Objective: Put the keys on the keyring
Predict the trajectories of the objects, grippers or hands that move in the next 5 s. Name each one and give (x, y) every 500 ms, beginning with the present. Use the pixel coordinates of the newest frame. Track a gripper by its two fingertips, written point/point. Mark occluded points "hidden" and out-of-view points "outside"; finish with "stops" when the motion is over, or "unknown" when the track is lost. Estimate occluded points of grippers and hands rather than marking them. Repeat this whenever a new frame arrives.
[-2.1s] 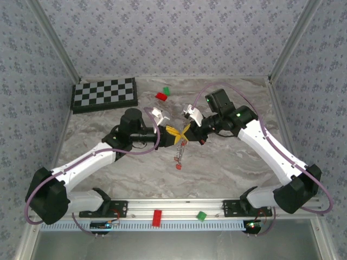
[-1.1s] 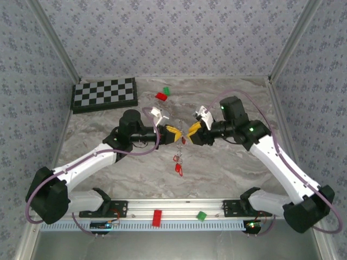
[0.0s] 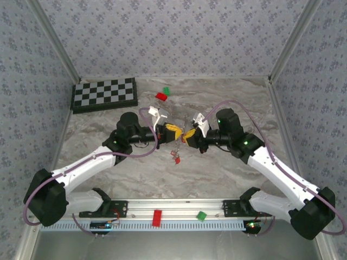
metal keyring holder with red tags: (180, 138) (182, 139) (182, 139) (181, 138) (181, 139) (181, 141) (181, 142) (180, 144) stops
robot's left gripper: (181, 130)/(181, 130) (182, 132)/(182, 132) (181, 131)/(181, 131) (181, 131)/(181, 131) (180, 132)/(181, 135) (178, 133)/(179, 136) (178, 133)/(179, 137) (180, 135)/(180, 138) (181, 139)/(181, 139) stops
robot's right gripper: (183, 138)/(184, 137) (187, 140)/(190, 136) (186, 131)/(187, 128) (183, 132)/(183, 132) (184, 136)/(184, 136) (186, 135)/(186, 135) (184, 138)/(184, 138) stops

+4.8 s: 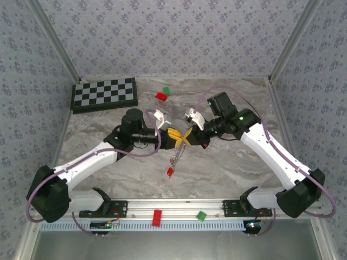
metal keyring holder with red tags: (181, 147) (181, 143) (182, 139) stops
red-tagged key: (184, 145) (185, 141) (186, 138) stops
robot's left gripper: (181, 137)/(182, 140) (182, 138)/(182, 138) (182, 132)/(182, 132) (182, 128)/(182, 128) stops
robot's right gripper: (184, 140)/(184, 140) (184, 140)/(185, 139) (192, 139)/(195, 133) (187, 137)/(191, 131) (186, 135)/(186, 135) (183, 139)/(183, 139) (183, 144)/(185, 140) (192, 134)/(195, 129) (190, 129)/(193, 125) (186, 129)/(188, 125) (183, 131)/(184, 129)

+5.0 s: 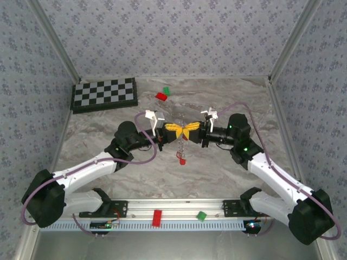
metal keyring holder with red tags: (181, 137) (181, 137) (182, 138) (184, 140) (181, 142) (178, 143) (178, 143) (178, 143) (178, 143) (179, 139) (178, 139)
red-tagged key: (185, 136) (185, 138) (186, 139) (188, 140) (187, 142) (185, 143) (185, 144) (185, 145) (185, 145) (184, 138) (183, 138)
robot's left gripper: (182, 128)/(182, 128) (181, 128)/(181, 128) (178, 125)/(180, 129) (176, 127)/(178, 132) (177, 132)/(179, 137) (176, 133)/(178, 138) (178, 135)/(179, 139) (179, 138)/(179, 138) (180, 137)/(180, 137) (179, 132)/(179, 132) (180, 131)/(180, 131)
robot's right gripper: (183, 131)/(184, 129) (183, 130)/(183, 130) (185, 132)/(185, 132) (187, 133)/(187, 133) (183, 136)/(183, 136) (182, 138)/(182, 138) (181, 139)/(181, 139) (182, 139)/(182, 139) (181, 142)/(182, 138) (190, 138)/(193, 133) (184, 136)/(186, 132)

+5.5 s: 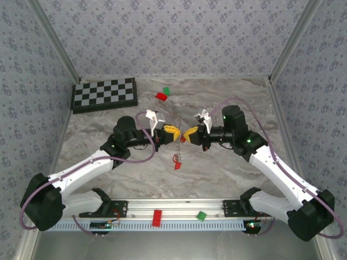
robot's left gripper: (179, 131)/(179, 131) (180, 132)/(180, 132) (181, 131)/(181, 131) (180, 127)/(180, 127) (180, 126)/(180, 126) (179, 125)/(179, 125) (177, 124)/(179, 127) (174, 126)/(176, 131) (175, 130)/(177, 135) stops
robot's right gripper: (185, 136)/(185, 136) (181, 137)/(181, 137) (186, 139)/(187, 136) (189, 131)/(190, 127) (183, 129)/(184, 126) (181, 127)/(181, 127) (183, 129)/(183, 129) (183, 132)/(183, 132) (180, 134)/(180, 134) (180, 138)/(180, 138) (181, 139)/(181, 139)

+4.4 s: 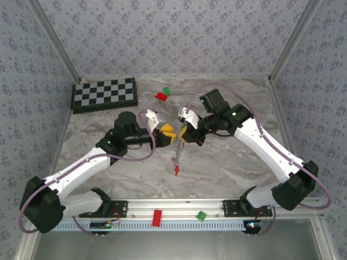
robot's left gripper: (173, 129)/(176, 135) (174, 131)/(177, 136) (175, 130)/(176, 135) (176, 133)/(177, 137) (178, 136)/(178, 136) (177, 136)/(177, 136) (177, 134)/(177, 134) (177, 134)/(177, 134) (178, 135)/(179, 137) (179, 136)/(179, 136) (179, 133)/(179, 133)
robot's right gripper: (180, 138)/(180, 138) (181, 139)/(181, 139) (180, 138)/(180, 138) (180, 137)/(180, 137) (180, 137)/(180, 137) (180, 137)/(180, 137) (180, 138)/(181, 136) (181, 137)/(181, 137) (181, 138)/(181, 138) (181, 139)/(181, 138) (189, 140)/(191, 136)

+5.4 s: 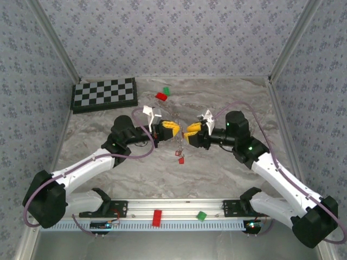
metal keyring holder with red tags: (179, 136) (179, 134) (179, 132) (176, 133) (178, 135) (181, 137) (184, 140) (185, 140) (185, 139) (187, 138) (188, 137)
red-tagged key: (183, 134) (184, 133) (184, 131) (182, 133) (186, 134) (187, 134) (191, 133) (190, 132) (190, 130) (192, 128) (194, 125)
robot's right gripper: (184, 135)/(187, 130) (180, 136)/(184, 130) (182, 132)/(182, 132) (179, 137)/(179, 137) (185, 136)/(185, 136) (185, 136)/(185, 136) (191, 135)/(191, 135) (189, 134)/(189, 134) (187, 135)/(187, 135) (189, 135)/(189, 135) (193, 129)/(193, 129)

